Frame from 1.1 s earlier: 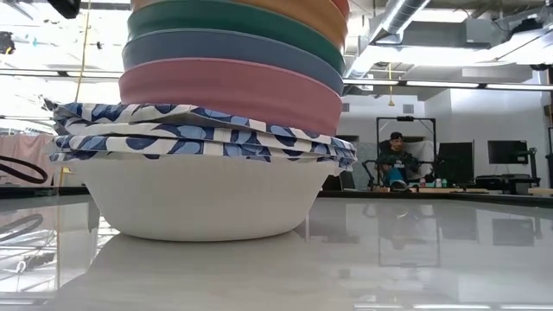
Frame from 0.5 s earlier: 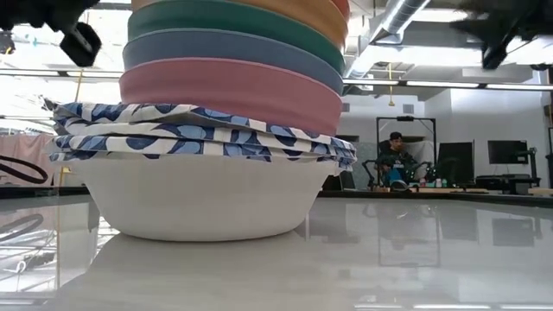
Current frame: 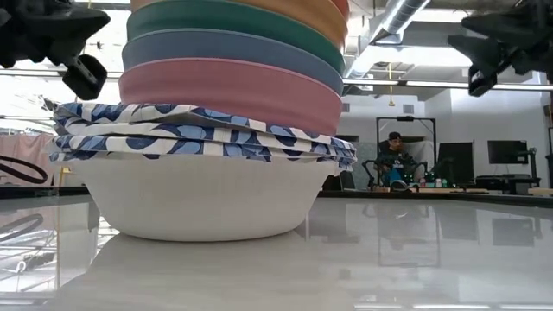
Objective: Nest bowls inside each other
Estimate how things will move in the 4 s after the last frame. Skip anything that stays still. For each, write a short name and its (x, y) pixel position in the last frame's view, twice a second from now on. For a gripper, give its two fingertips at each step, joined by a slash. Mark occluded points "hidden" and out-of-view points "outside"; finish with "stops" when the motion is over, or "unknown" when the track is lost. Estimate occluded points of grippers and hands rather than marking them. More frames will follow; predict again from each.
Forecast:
robot's left gripper: (106, 20)/(106, 20) (82, 22)/(82, 22) (47, 42)/(47, 42) (63, 48)/(63, 48) stops
robot's right gripper: (456, 23)/(443, 40) (454, 51)/(442, 65) (455, 59)/(442, 73) stops

